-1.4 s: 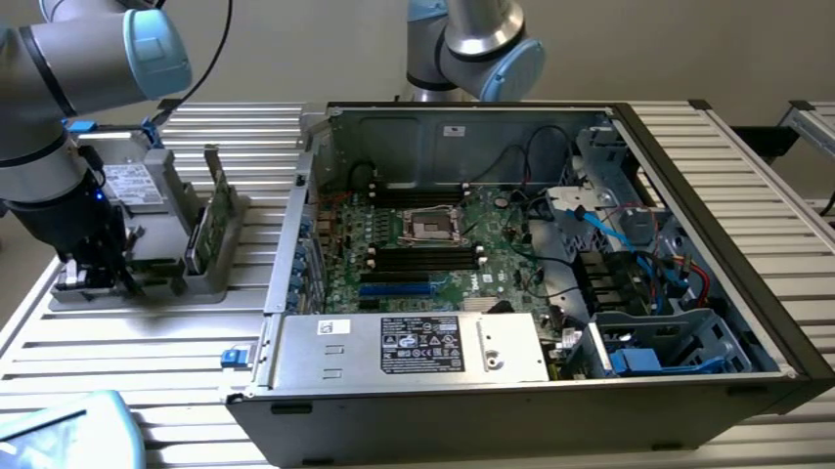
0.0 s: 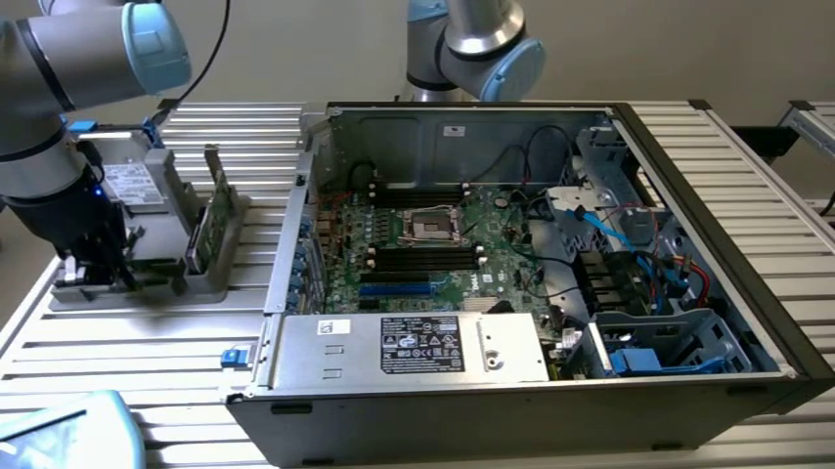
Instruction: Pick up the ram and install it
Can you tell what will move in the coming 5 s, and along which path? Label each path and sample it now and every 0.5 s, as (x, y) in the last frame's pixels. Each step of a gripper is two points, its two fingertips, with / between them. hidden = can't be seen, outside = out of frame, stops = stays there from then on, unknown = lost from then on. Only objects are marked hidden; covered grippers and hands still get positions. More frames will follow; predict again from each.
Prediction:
green RAM stick: (120, 279) (118, 277) (115, 273) (111, 268) (107, 258) (107, 250) (108, 242) (111, 236) (114, 230) (116, 224) (129, 222)
gripper: (122, 285)/(121, 288) (121, 283)/(120, 285) (118, 277)/(117, 280) (110, 267)/(109, 270) (108, 258)/(107, 260) (111, 249)/(110, 251) (115, 241)/(114, 244) (118, 235)/(117, 238) (121, 228)/(120, 231) (126, 222)/(125, 225) (136, 221)/(135, 224)

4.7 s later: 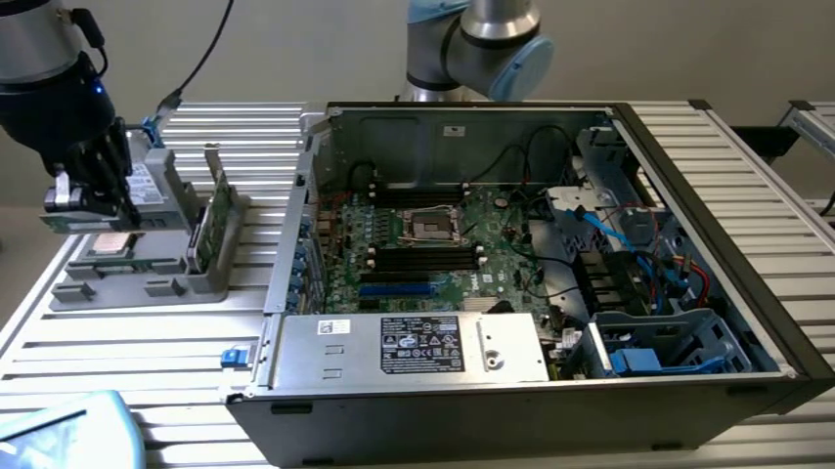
green RAM stick: (117, 221) (137, 223) (152, 223) (167, 223) (176, 215) (183, 208) (190, 200) (198, 191) (213, 184) (230, 178) (250, 176)
gripper: (129, 221)/(127, 224) (148, 222)/(148, 225) (162, 223)/(162, 226) (179, 222)/(178, 225) (195, 216)/(195, 219) (201, 207)/(200, 210) (208, 197)/(208, 200) (217, 189)/(216, 192) (228, 182)/(228, 185) (246, 179)/(246, 182) (266, 176)/(265, 179)

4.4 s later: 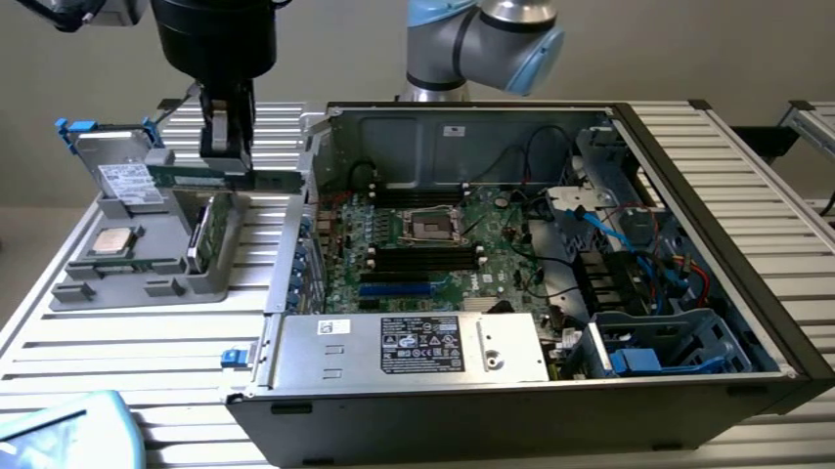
green RAM stick: (226, 179) (246, 176) (266, 174) (288, 172) (310, 170) (333, 168) (358, 168) (383, 168) (409, 168) (421, 168) (425, 167)
gripper: (242, 179)/(242, 183) (262, 177)/(261, 180) (282, 174)/(282, 177) (302, 172)/(302, 175) (323, 170)/(324, 173) (347, 169)/(347, 172) (371, 169)/(372, 172) (395, 169)/(396, 172) (417, 169)/(418, 172) (436, 168)/(437, 170) (437, 167)/(438, 170)

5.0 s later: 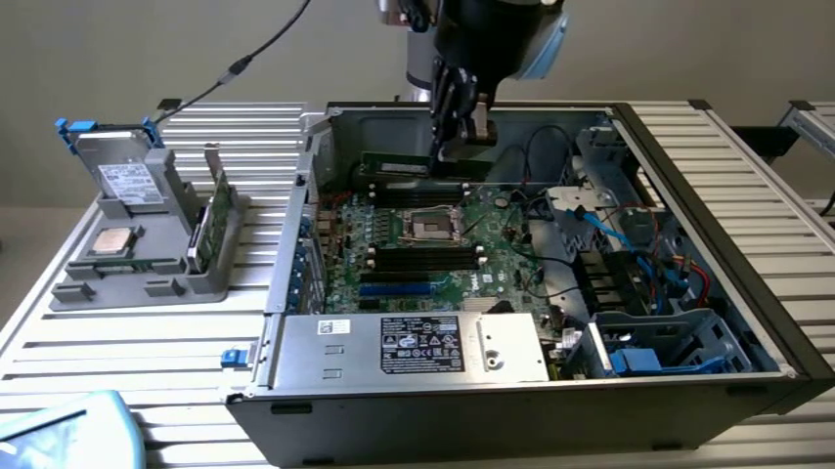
green RAM stick: (425, 167) (428, 168) (432, 169) (438, 169) (445, 168) (445, 172) (445, 176) (444, 182) (442, 189) (438, 195) (437, 201)
gripper: (437, 167)/(438, 170) (440, 169)/(441, 171) (443, 170)/(444, 172) (448, 169)/(449, 171) (456, 167)/(457, 170) (456, 172)/(457, 174) (455, 177)/(456, 180) (454, 183)/(455, 185) (452, 189)/(453, 191) (448, 195)/(449, 198) (445, 201)/(446, 204)

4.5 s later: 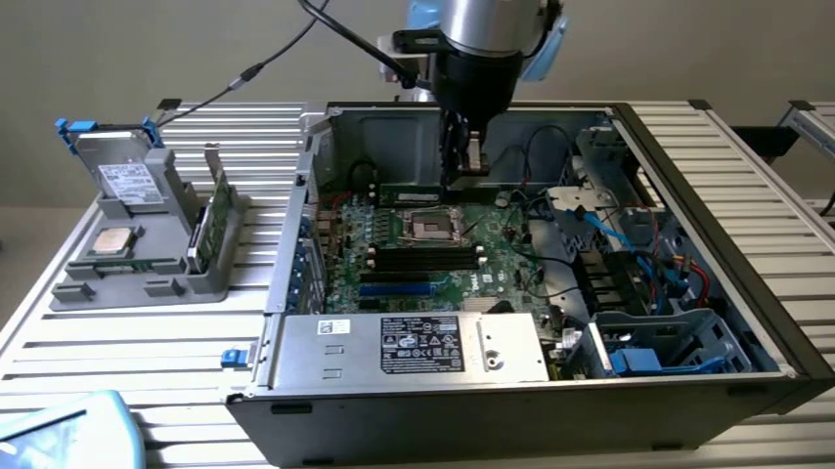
green RAM stick: (438, 195) (437, 201) (436, 207) (435, 213) (434, 218) (433, 224) (432, 230) (431, 234) (429, 238) (428, 242) (427, 246)
gripper: (448, 195)/(449, 198) (445, 201)/(446, 204) (444, 207)/(445, 209) (444, 213)/(444, 215) (443, 218)/(444, 221) (442, 224)/(443, 226) (442, 229)/(442, 231) (441, 233)/(442, 236) (440, 238)/(440, 241) (438, 243)/(439, 245) (438, 247)/(438, 249)

